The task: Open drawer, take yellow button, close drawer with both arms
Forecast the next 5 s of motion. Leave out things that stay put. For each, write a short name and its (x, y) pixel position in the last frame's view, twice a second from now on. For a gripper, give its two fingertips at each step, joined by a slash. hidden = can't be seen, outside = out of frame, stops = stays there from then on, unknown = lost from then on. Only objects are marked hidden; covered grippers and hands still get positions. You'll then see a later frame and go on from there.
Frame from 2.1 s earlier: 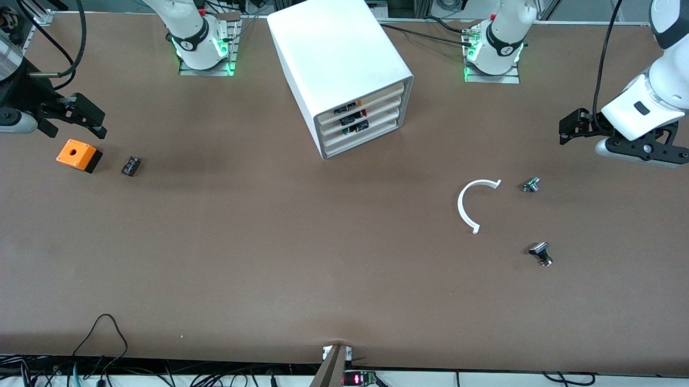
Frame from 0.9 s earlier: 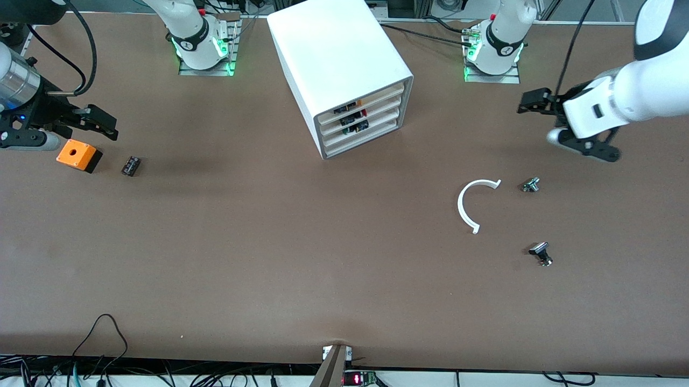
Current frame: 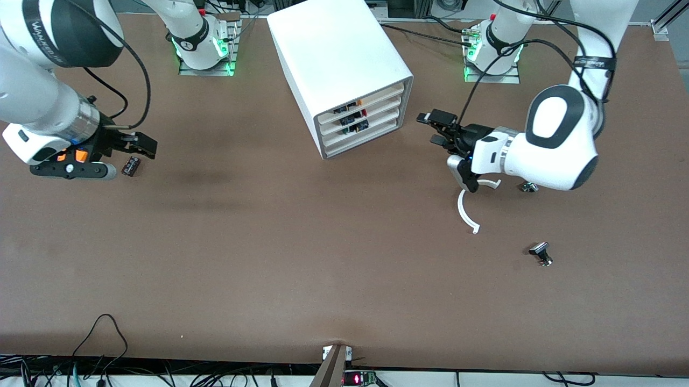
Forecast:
white top drawer: (347, 71) (347, 71) (347, 71) (347, 71) (347, 71) (365, 106) (375, 121) stops
yellow button with black body: (348, 108) (348, 108) (348, 108) (348, 108) (348, 108) (366, 140) (377, 156) stops
robot's left gripper: (418, 118)/(431, 138) (390, 105)/(397, 120) (378, 97)/(382, 110) (377, 97)/(379, 103) (378, 100)/(378, 103) (397, 136)/(397, 139) (408, 149)/(411, 159) (425, 155)/(438, 172) (448, 170)/(472, 181) (459, 169)/(492, 173) (482, 173)/(519, 174)
robot's right gripper: (111, 153)/(151, 155) (137, 157)/(174, 165) (163, 156)/(198, 169) (188, 155)/(221, 171) (215, 158)/(246, 178) (254, 157)/(281, 182) (309, 146)/(330, 174) (349, 139)/(366, 168) (363, 142)/(379, 169) (367, 142)/(382, 166) (371, 149)/(379, 161)

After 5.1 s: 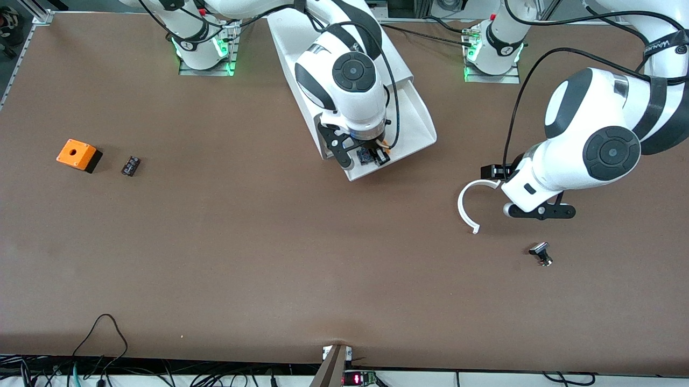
white top drawer: (375, 121) (375, 121) (375, 121) (370, 115) (363, 102) (356, 88) (352, 81) (351, 79) (350, 77) stops
yellow button with black body: (374, 154) (321, 169) (268, 184) (213, 206) (174, 218) (158, 216) (156, 215) (161, 216) stops
robot's left gripper: (488, 175)/(525, 176) (465, 197)/(499, 188) (415, 184)/(445, 170) (396, 166)/(424, 154) (378, 150)/(406, 137) (372, 136)/(400, 124) (369, 126)/(398, 114) (369, 125)/(397, 113) (365, 124)/(394, 113) (362, 120)/(390, 110) (361, 119)/(389, 109)
robot's right gripper: (369, 148)/(377, 160) (345, 151)/(355, 164) (272, 178)/(287, 186) (195, 209)/(212, 212) (169, 221)/(185, 221) (149, 216)/(164, 216) (154, 216)/(167, 215) (152, 217)/(169, 217) (141, 227)/(170, 226) (137, 228)/(168, 225) (120, 218)/(154, 214)

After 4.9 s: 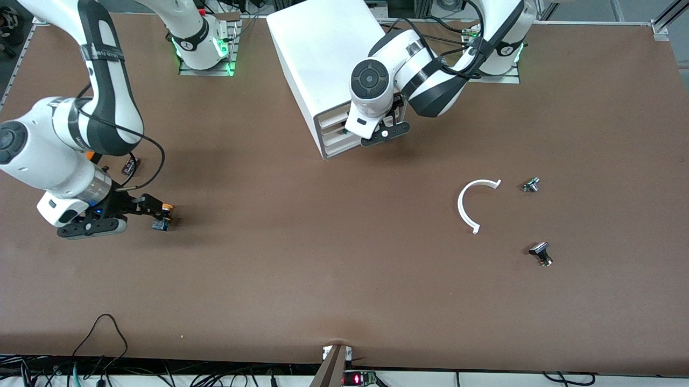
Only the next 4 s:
robot's left gripper: (362, 119)/(389, 109) (361, 118)/(389, 108) (360, 117)/(388, 107) (394, 146)/(427, 136) (466, 157)/(506, 153) (538, 166)/(580, 169) (575, 150)/(619, 153) stops
robot's right gripper: (126, 221)/(159, 217) (104, 199)/(140, 196) (89, 166)/(126, 166) (83, 143)/(123, 147) (81, 136)/(123, 139) (79, 136)/(122, 139) stops

